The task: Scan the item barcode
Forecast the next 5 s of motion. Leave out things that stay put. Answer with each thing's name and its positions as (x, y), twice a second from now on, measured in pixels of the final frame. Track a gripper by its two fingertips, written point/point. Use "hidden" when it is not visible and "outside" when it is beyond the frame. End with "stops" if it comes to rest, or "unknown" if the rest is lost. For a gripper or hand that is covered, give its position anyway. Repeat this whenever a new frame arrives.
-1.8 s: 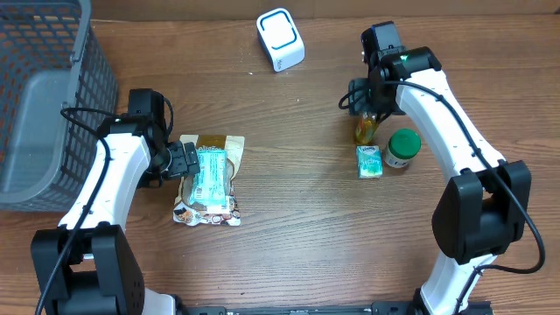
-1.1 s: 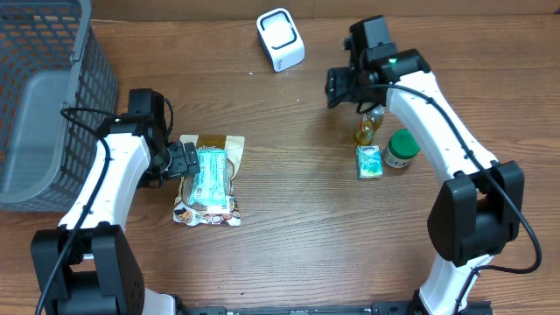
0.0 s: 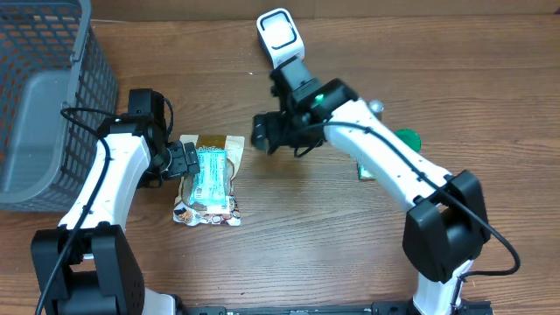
teal packet: (210, 178) (210, 178) (210, 178) (210, 178) (213, 177) (217, 177) (224, 169) stops
robot's left gripper: (150, 179)/(192, 168) (144, 183)/(187, 182) (176, 169)/(213, 165) (195, 174)/(208, 172) (193, 182)/(206, 180) (204, 181)/(205, 181) (235, 163)/(235, 163) (212, 165)/(213, 165) (196, 175)/(212, 172) stops
robot's right gripper: (258, 141)/(295, 139) (239, 153)/(276, 146) (239, 153)/(277, 147) (240, 153)/(277, 147) (241, 152)/(279, 146) (242, 151)/(279, 145) (269, 143)/(302, 144) (259, 146)/(288, 146) (243, 151)/(264, 151) (237, 158)/(255, 158) (235, 161)/(252, 160)

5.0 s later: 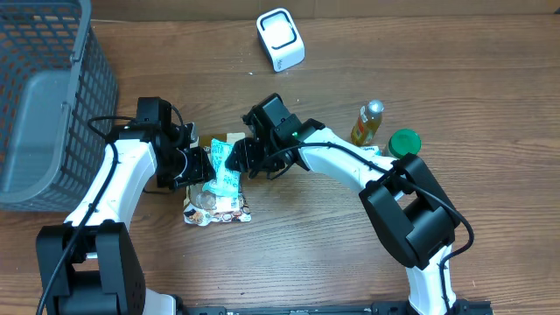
teal packet: (223, 169) (223, 169) (221, 169) (218, 170) (218, 171) (218, 172) (226, 172) (240, 172) (256, 173) (273, 175) (290, 178)
brown and cream snack pouch: (216, 179) (216, 179) (214, 180) (212, 181) (211, 181) (209, 182) (208, 182) (207, 183) stops
robot's left gripper: (198, 179)/(213, 175) (201, 179)/(213, 176) (202, 178)/(211, 176) (203, 177)/(211, 175) (204, 176)/(210, 175) (202, 176)/(213, 174) (206, 176)/(225, 171) (205, 176)/(225, 171) (210, 172)/(212, 171) (206, 176)/(212, 175) (205, 175)/(213, 173)
robot's right gripper: (235, 161)/(252, 160) (233, 161)/(249, 161) (232, 164)/(242, 164) (232, 164)/(243, 163) (228, 167)/(238, 165) (232, 165)/(232, 165) (251, 162)/(251, 162) (270, 162)/(275, 161) (252, 161)/(258, 161) (256, 177)/(260, 176) (297, 177)/(305, 174)

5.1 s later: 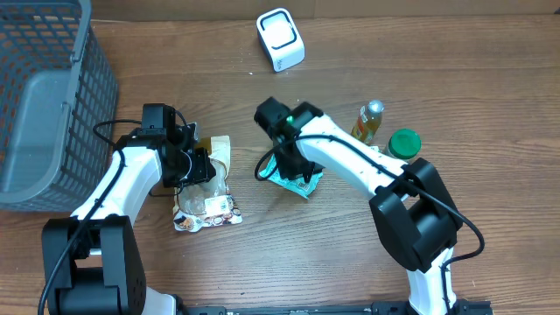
robot's left gripper: (205, 175)/(213, 173) (223, 161)/(226, 160) (274, 158)/(274, 158) (278, 162)/(278, 162) (280, 164)/(280, 164) (282, 166)/(282, 166) (282, 165)/(284, 165) (282, 165)/(285, 165) (276, 167)/(281, 167) (269, 165)/(269, 165) (261, 170)/(263, 170)
robot's right gripper: (300, 170)/(311, 167) (315, 166)/(327, 166) (308, 173)/(320, 174) (304, 175)/(316, 176) (298, 186)/(310, 187) (297, 186)/(310, 187) (297, 184)/(315, 184) (296, 180)/(311, 180) (295, 181)/(311, 179) (295, 181)/(311, 179) (294, 176)/(311, 173)

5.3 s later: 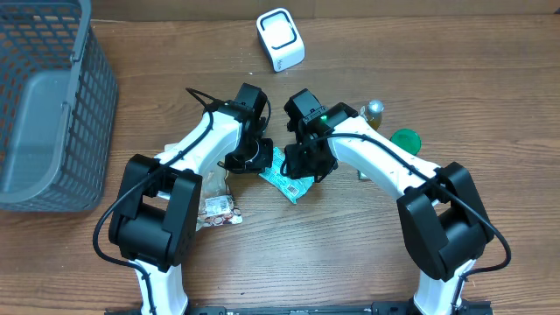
robot's left gripper: (259, 170)/(261, 169) (259, 169)/(262, 169) (258, 169)/(262, 169) (258, 169)/(262, 169) (259, 169)/(260, 169) (265, 156)/(266, 156) (265, 148)/(265, 148) (244, 157)/(248, 157) (253, 178)/(253, 178) (268, 187)/(268, 187) (268, 187)/(269, 187)
robot's right gripper: (292, 172)/(307, 169) (291, 178)/(305, 175) (287, 181)/(301, 177) (288, 185)/(307, 179) (292, 164)/(319, 159) (299, 165)/(325, 161) (300, 168)/(318, 167) (294, 147)/(294, 147) (286, 142)/(286, 142) (280, 146)/(280, 146) (288, 155)/(288, 155)

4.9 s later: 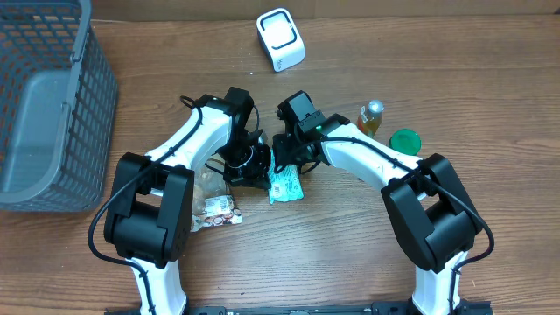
robot's left gripper: (268, 187)/(269, 187) (267, 186)/(268, 185) (269, 171)/(269, 171) (265, 155)/(265, 155) (261, 152)/(261, 152) (262, 156)/(262, 156) (267, 158)/(267, 158) stops
robot's right gripper: (285, 154)/(285, 154) (303, 164)/(303, 164) (296, 162)/(307, 161) (305, 157)/(328, 160) (301, 162)/(322, 165) (300, 161)/(321, 164) (300, 160)/(321, 163) (299, 165)/(319, 168) (295, 162)/(311, 166) (290, 163)/(302, 166) (287, 161)/(296, 164)

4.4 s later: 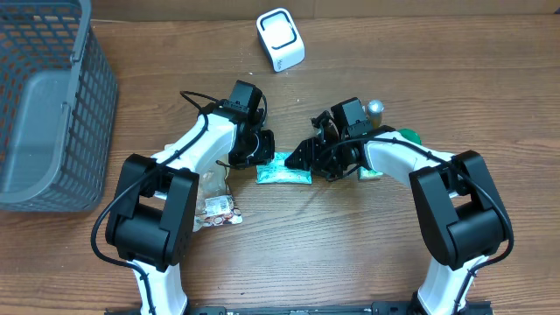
teal packet: (284, 168) (282, 167) (280, 166) (280, 167) (281, 167) (281, 169) (281, 171) (282, 173) (282, 173) (283, 174) (291, 145)
robot's left gripper: (268, 161)/(268, 161) (268, 160)/(268, 160) (268, 160)/(268, 160) (268, 160)/(268, 160) (267, 160)/(268, 160) (249, 148)/(249, 148) (183, 131)/(217, 123) (162, 131)/(203, 125) stops
robot's right gripper: (290, 162)/(303, 166) (287, 161)/(296, 163) (288, 160)/(293, 162) (290, 161)/(294, 162) (293, 164)/(294, 164) (293, 167)/(293, 167) (293, 168)/(293, 168) (293, 167)/(293, 167) (293, 167)/(293, 167) (294, 169)/(294, 169) (301, 141)/(301, 141)

